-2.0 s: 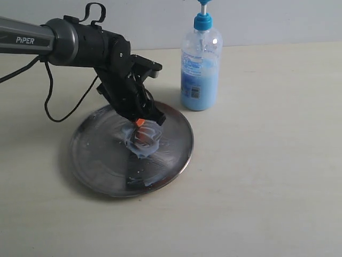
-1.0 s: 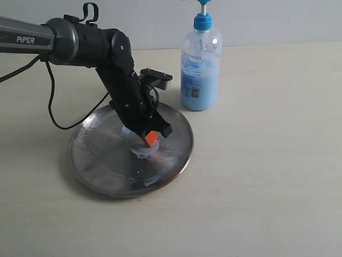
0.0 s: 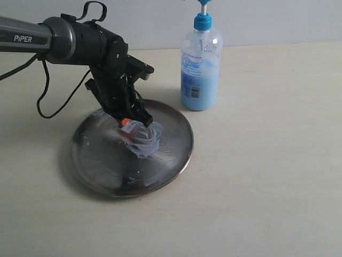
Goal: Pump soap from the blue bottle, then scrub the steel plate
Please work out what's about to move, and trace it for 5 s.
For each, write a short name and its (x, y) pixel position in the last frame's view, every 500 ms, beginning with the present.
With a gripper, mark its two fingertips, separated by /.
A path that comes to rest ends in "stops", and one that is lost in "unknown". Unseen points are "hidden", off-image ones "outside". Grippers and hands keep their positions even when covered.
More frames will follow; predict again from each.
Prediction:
robot's left gripper: (129, 128)/(130, 128) (161, 132)/(162, 132) (146, 152)/(146, 152) (131, 134)/(131, 135) (146, 136)/(147, 136) (158, 155)/(159, 155) (161, 128)/(162, 129) (151, 116)/(151, 116) (140, 52)/(141, 52) (98, 50)/(99, 50) (45, 68)/(46, 69)

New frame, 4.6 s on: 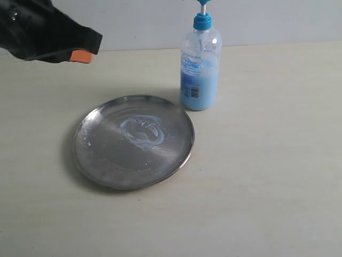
robot's left gripper: (89, 52)/(90, 53) (30, 70)/(31, 70) outside outside outside outside outside outside outside stops

